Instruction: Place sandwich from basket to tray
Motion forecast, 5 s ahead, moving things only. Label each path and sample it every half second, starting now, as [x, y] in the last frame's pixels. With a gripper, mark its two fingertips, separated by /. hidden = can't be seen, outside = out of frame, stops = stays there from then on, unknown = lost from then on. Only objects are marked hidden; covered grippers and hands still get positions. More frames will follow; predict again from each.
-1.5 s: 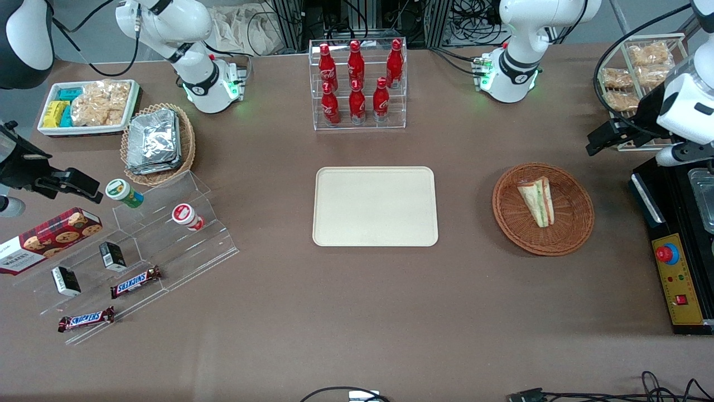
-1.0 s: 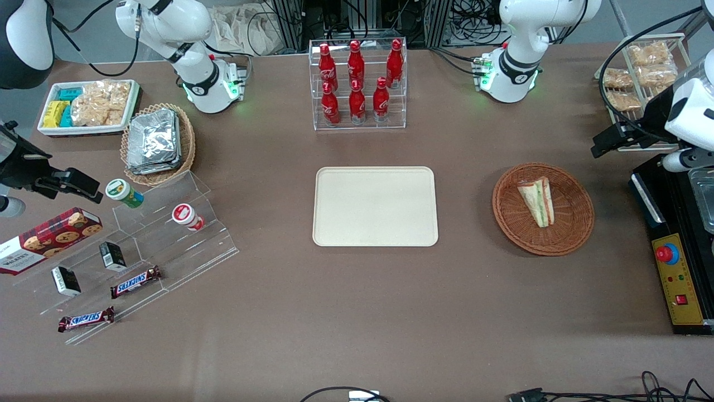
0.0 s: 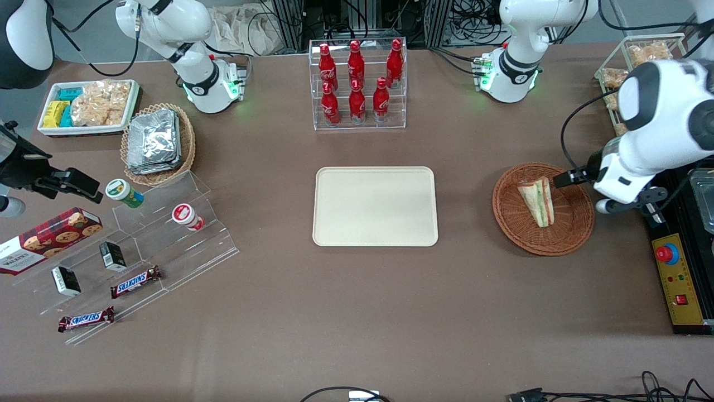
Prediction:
wrapped triangular sandwich: [538, 201] [538, 201] [538, 201] [538, 201] [538, 202] [540, 199] [590, 163] [594, 171] [509, 179] [451, 186] [424, 196]
gripper: [557, 184]/[590, 175] [537, 191]/[566, 182] [528, 193]/[556, 184] [526, 196]/[552, 188] [532, 195]/[541, 192] [538, 190]/[542, 189] [586, 150]/[593, 149] [594, 155]/[601, 154] [507, 159]/[514, 158] [431, 160]/[437, 160] [419, 180]/[424, 180]

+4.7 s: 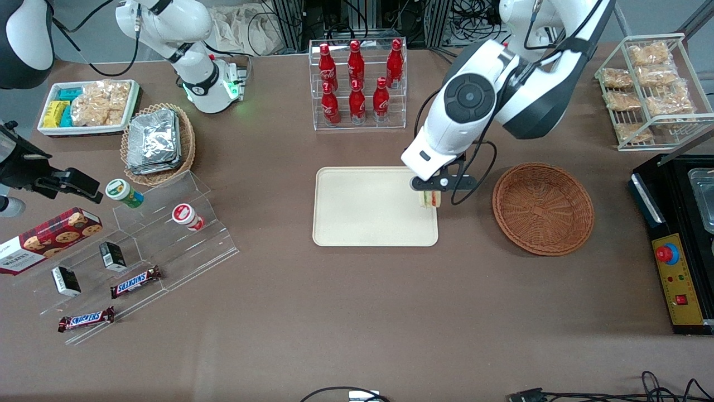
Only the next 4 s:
wrapped triangular sandwich: [428, 189] [422, 201] [417, 208] stops
gripper: [425, 167]/[431, 167] [417, 187]/[422, 187] [413, 197]/[418, 197] [410, 198]/[420, 197] [415, 200]/[446, 197] [483, 191]/[523, 188] [591, 167]/[636, 161] [579, 166]/[621, 162] [581, 162]/[625, 159]

